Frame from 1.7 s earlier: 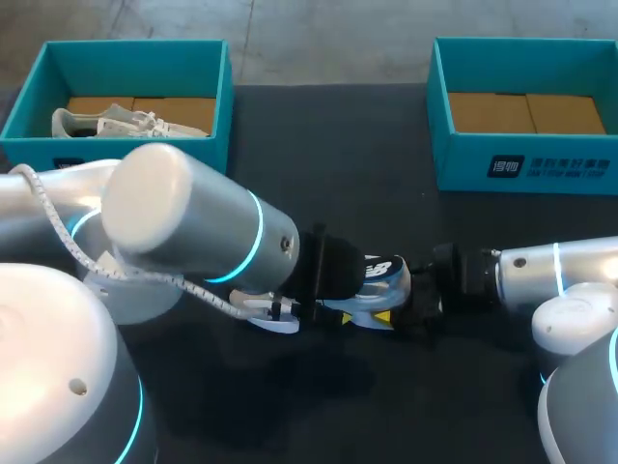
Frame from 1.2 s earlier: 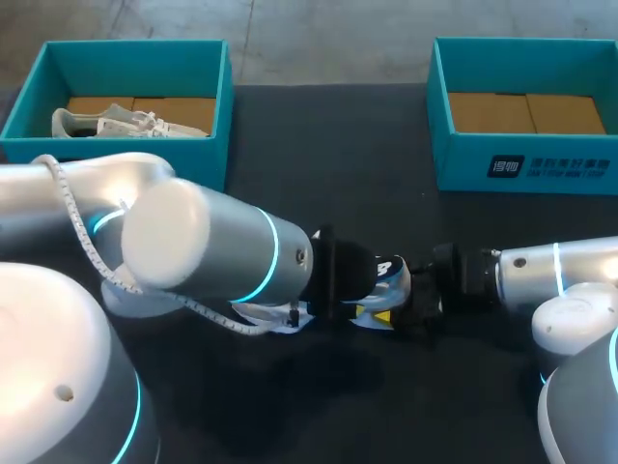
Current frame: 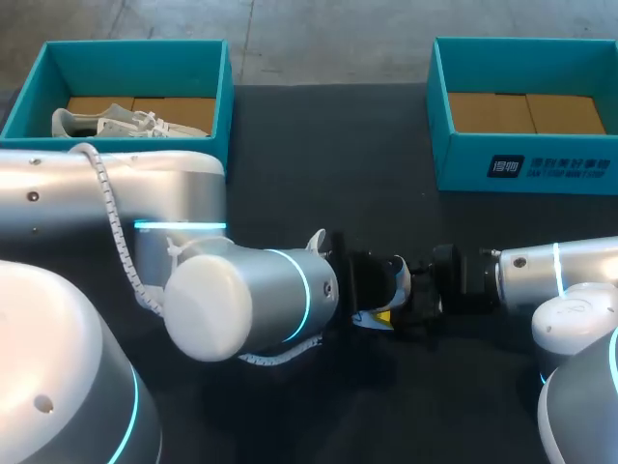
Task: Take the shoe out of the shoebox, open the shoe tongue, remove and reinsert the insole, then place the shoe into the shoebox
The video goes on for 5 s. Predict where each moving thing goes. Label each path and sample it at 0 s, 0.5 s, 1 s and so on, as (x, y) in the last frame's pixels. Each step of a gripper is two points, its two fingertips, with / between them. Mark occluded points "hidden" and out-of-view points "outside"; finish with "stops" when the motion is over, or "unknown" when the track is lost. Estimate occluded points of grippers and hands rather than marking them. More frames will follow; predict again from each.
blue and black insole: (338, 279) (338, 279) (340, 278) (344, 277) (350, 269) (356, 257) (366, 239) (372, 220) (375, 203) (363, 176) (350, 142)
robot's left gripper: (370, 264)/(373, 291) (373, 258)/(377, 281) (376, 265)/(377, 271) (379, 268)/(380, 272) (385, 260)/(385, 263) (390, 241)/(390, 244) (405, 212)/(405, 215) (409, 190)/(410, 193) (415, 172)/(416, 175) (413, 133)/(413, 136) (399, 94)/(399, 97)

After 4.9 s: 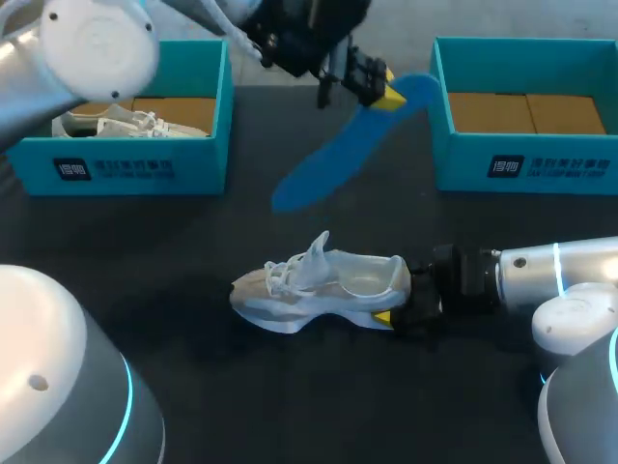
blue and black insole: (351, 146) (348, 127) (346, 114) (347, 96) (337, 59) (307, 32) (290, 16) (290, 2) (283, 4) (287, 7) (292, 8)
robot's left gripper: (402, 106)/(402, 109) (394, 69)/(393, 72) (388, 66)/(387, 69) (392, 47)/(392, 49) outside outside outside outside outside outside outside

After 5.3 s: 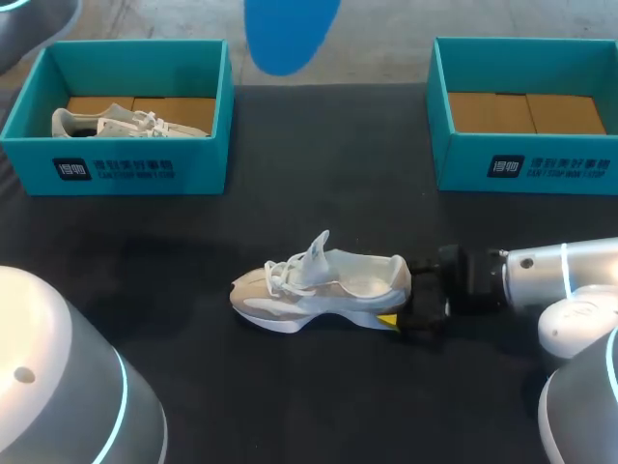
robot's right gripper: (377, 317)/(384, 276) (401, 321)/(407, 279) (427, 308)/(431, 264) (430, 296)/(433, 250) (416, 291)/(418, 245) (392, 288)/(395, 243) (379, 296)/(383, 249) (377, 299)/(380, 251) (375, 296)/(377, 248) (370, 277)/(369, 230) (354, 272)/(353, 227)

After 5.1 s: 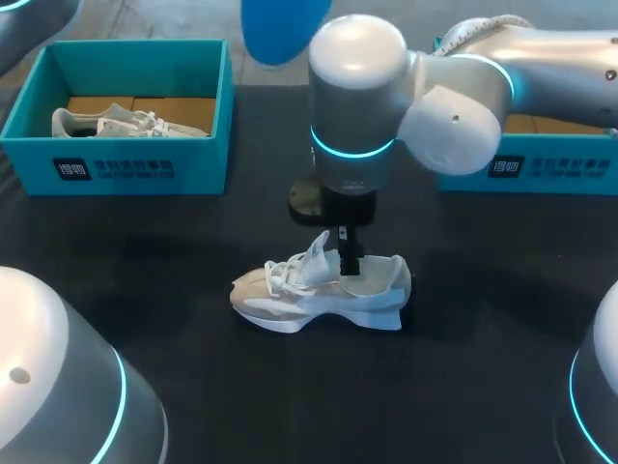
white and beige sneaker: (322, 289) (322, 289) (322, 290) (322, 290) (321, 290) (319, 287) (319, 286) (321, 285) (329, 281) (338, 279) (336, 288)
robot's right gripper: (351, 272)/(350, 228) (346, 284)/(345, 241) (348, 276)/(347, 260) (348, 269)/(348, 267) (351, 266)/(352, 264) (355, 272)/(356, 270) (346, 272)/(348, 271) (347, 274)/(349, 272) (354, 274)/(357, 273) (361, 283)/(363, 283) (356, 293)/(358, 293)

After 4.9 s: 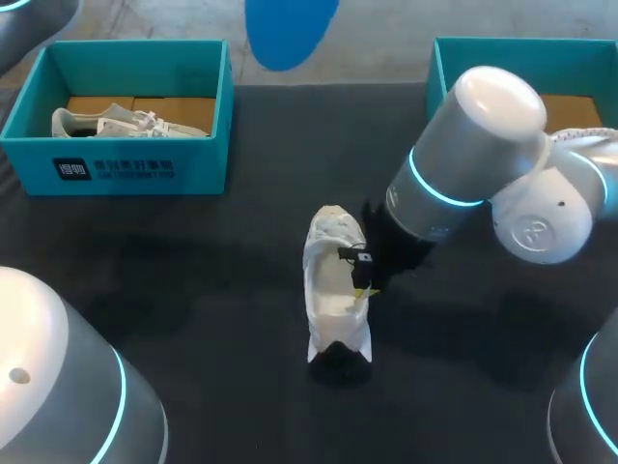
robot's right gripper: (358, 293)/(360, 293) (354, 292)/(356, 292) (354, 286)/(356, 286) (354, 287)/(361, 287) (339, 278)/(381, 279) (363, 263)/(409, 270) (399, 250)/(438, 263) (412, 250)/(443, 267) (406, 216)/(428, 245) (398, 203)/(415, 235) (397, 200)/(411, 234)

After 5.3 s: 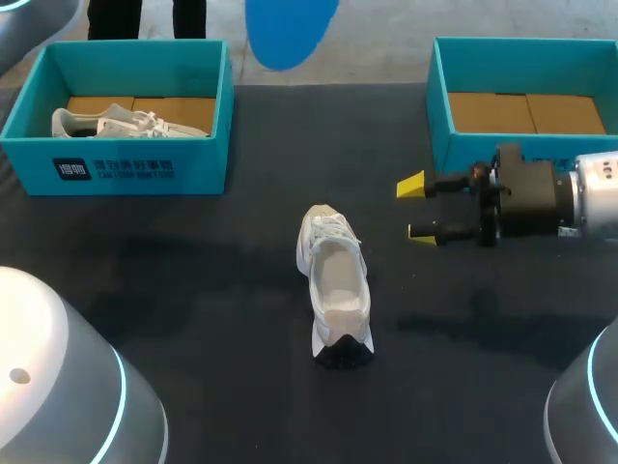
blue and black insole: (291, 7) (294, 9) (303, 13) (310, 9) (310, 3) (309, 3) (308, 2) (304, 32) (296, 83) (291, 119) (286, 152)
robot's left gripper: outside outside outside outside outside outside outside (311, 35)/(310, 39) (290, 98)/(290, 101) (292, 109)/(291, 112) (275, 170)/(275, 172)

